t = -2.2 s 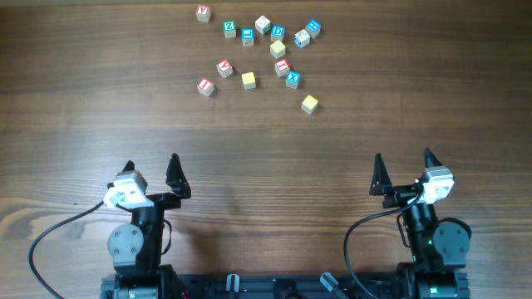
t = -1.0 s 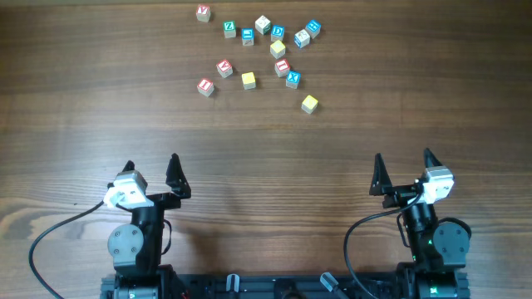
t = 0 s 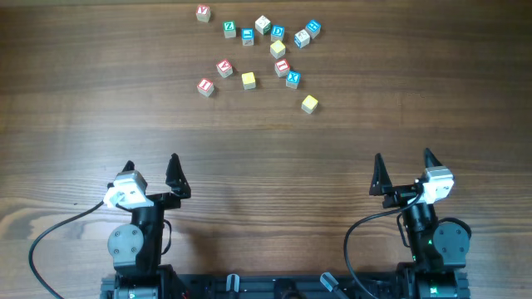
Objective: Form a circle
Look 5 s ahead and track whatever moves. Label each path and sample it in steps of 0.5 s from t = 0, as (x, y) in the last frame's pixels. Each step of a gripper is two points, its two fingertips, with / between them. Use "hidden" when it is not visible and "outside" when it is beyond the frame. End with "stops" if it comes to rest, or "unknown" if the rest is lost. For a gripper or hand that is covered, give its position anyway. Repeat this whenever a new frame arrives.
robot's left gripper: (132, 163)/(173, 156) (132, 163)/(173, 156) (132, 163)/(173, 156) (132, 163)/(173, 156) (132, 163)/(173, 156) (132, 163)/(173, 156) (132, 163)/(173, 156) (126, 148)/(171, 148) (85, 99)/(143, 95) (136, 40)/(180, 27) (223, 71)/(223, 71)

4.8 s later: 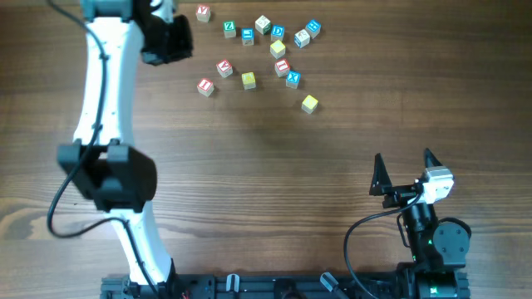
red letter I block: (282, 67) (282, 67) (282, 67) (282, 67) hidden hidden hidden hidden hidden hidden (257, 83)
robot's left gripper: (191, 55)/(191, 55) (273, 100)/(273, 100) (317, 116)/(321, 117) (310, 96)/(329, 102) (286, 89)/(306, 93) (267, 81)/(286, 83) (273, 66)/(293, 66) (278, 65)/(293, 64) (282, 64)/(290, 63) (276, 40)/(285, 39) (240, 87)/(248, 86)

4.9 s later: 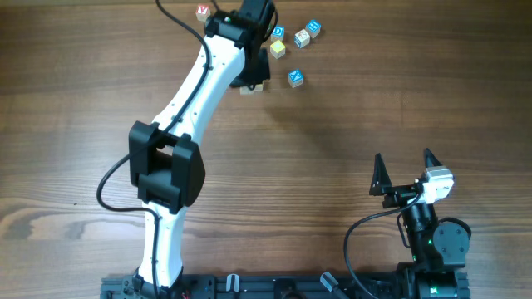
red letter I block: (257, 83) hidden hidden (254, 115) (253, 118) (253, 119) (254, 117) (255, 115) (255, 116) stops
robot's left gripper: (243, 82)/(251, 81) (244, 91)/(251, 90) (250, 83)/(257, 81) (251, 111)/(258, 109) (248, 116)/(260, 114) (248, 118)/(259, 116) (251, 114)/(260, 112) (252, 113)/(259, 112) (251, 114)/(260, 112) (250, 117)/(258, 116) (248, 113)/(256, 112)

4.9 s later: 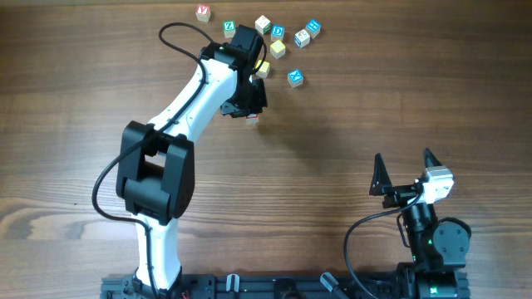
red letter I block: (252, 116) (251, 123) (254, 126) stops
robot's left gripper: (248, 113)/(256, 112) (248, 121)/(255, 119) (247, 127)/(263, 123) (249, 126)/(260, 123) (248, 126)/(261, 121) (245, 128)/(260, 123) (244, 83)/(245, 82) (223, 37)/(223, 37) (221, 53)/(226, 51) (217, 63)/(231, 57) (216, 67)/(231, 61)

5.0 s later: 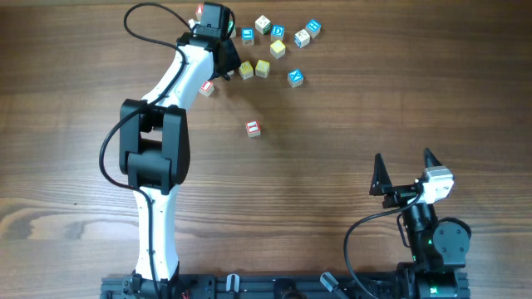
red letter V block: (226, 70) (225, 70) (225, 70) hidden hidden hidden (232, 130) (234, 140) (235, 140) (238, 139) (240, 139)
robot's left gripper: (216, 67)/(231, 61) (218, 67)/(230, 62) (218, 69)/(230, 63) (219, 68)/(229, 64) (213, 51)/(221, 48) (215, 73)/(225, 69) (226, 126)/(237, 123) (227, 141)/(238, 136) (229, 139)/(239, 133) (232, 139)/(241, 134) (234, 140)/(244, 132)

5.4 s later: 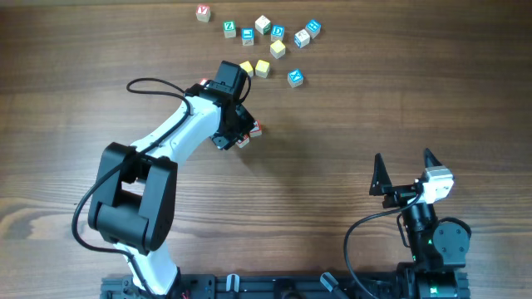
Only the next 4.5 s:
robot's left gripper: (233, 140)/(245, 130) (227, 136)/(240, 125) (218, 143)/(218, 143) (223, 164)/(223, 164) (235, 156)/(235, 155) (237, 153)/(237, 153) (240, 151)/(240, 151) (231, 134)/(231, 134) (229, 116)/(229, 116) (233, 122)/(233, 122)

